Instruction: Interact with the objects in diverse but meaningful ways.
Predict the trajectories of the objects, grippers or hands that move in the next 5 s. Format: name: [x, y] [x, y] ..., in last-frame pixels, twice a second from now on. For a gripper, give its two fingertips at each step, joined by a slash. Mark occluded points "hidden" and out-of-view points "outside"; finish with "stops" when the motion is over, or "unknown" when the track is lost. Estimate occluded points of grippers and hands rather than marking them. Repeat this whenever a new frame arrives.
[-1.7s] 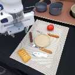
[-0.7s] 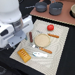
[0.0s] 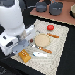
yellow toy bread loaf: [24, 55] [24, 55] [24, 55] [24, 56] [27, 54] [36, 47] [43, 41] [46, 39] [49, 37] [47, 38] [46, 39]
gripper: [16, 50]/[26, 42] [17, 54]/[27, 47] [17, 56]/[27, 49] [18, 56]/[23, 52] [20, 55]/[26, 50] [29, 48]/[35, 43] [40, 37]/[46, 32] [47, 33]/[51, 28] [45, 36]/[49, 31] [44, 36]/[48, 32] [42, 38]/[46, 34]

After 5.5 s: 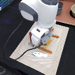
gripper: [41, 39]/[45, 35] [39, 40]/[43, 36] [39, 40]/[44, 35] [41, 38]/[47, 31] [44, 29]/[50, 22] [50, 20]/[54, 13] [53, 17]/[54, 10] [52, 22]/[51, 15] [52, 24]/[50, 17] [51, 26]/[49, 19] [49, 30]/[48, 23]

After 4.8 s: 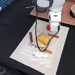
red toy bell pepper: [50, 27] [50, 28] [50, 28] [52, 25] [54, 17] [52, 19] [47, 26] hidden hidden hidden hidden
gripper: [50, 28]/[49, 21] [49, 30]/[48, 23] [49, 30]/[48, 25] [51, 27]/[50, 23] [53, 18]/[52, 14] [51, 21]/[50, 17] [46, 28]/[46, 23] [38, 36]/[39, 31] [30, 44]/[32, 38] [27, 50]/[30, 43] [27, 52]/[29, 46]

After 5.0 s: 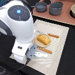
gripper: [27, 52]/[30, 46] [25, 54]/[28, 48] [23, 56]/[27, 48] [22, 58]/[27, 47] [19, 56]/[26, 45] [24, 51]/[31, 39] [34, 47]/[39, 36] [37, 49]/[42, 38] [36, 50]/[42, 39] [32, 44]/[42, 36] [29, 36]/[40, 31]

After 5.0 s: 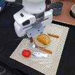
brown toy sausage: [31, 37] [31, 37] [31, 37] [31, 37] [31, 37] [31, 37] [31, 37] [31, 37] [31, 37] [28, 39] [27, 37]
gripper: [29, 36]/[40, 31] [27, 29]/[38, 24] [26, 25]/[36, 21] [28, 28]/[37, 23] [28, 30]/[37, 26] [27, 30]/[36, 25] [26, 31]/[35, 27] [25, 34]/[33, 30] [23, 37]/[32, 32] [23, 37]/[30, 34] [24, 37]/[26, 36]

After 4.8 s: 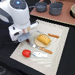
brown toy sausage: [27, 39] [27, 34] [28, 28] [30, 23] [36, 22] [42, 20] [48, 20] [52, 23] [54, 26] [54, 27] [53, 28]
gripper: [23, 37]/[27, 35] [24, 37]/[26, 36] [26, 30]/[27, 29] [25, 20]/[27, 19] [33, 13]/[35, 12] [40, 14]/[41, 13] [43, 18]/[45, 17] [48, 21]/[49, 20] [50, 25]/[51, 24] [50, 25]/[52, 23] [49, 25]/[54, 20]

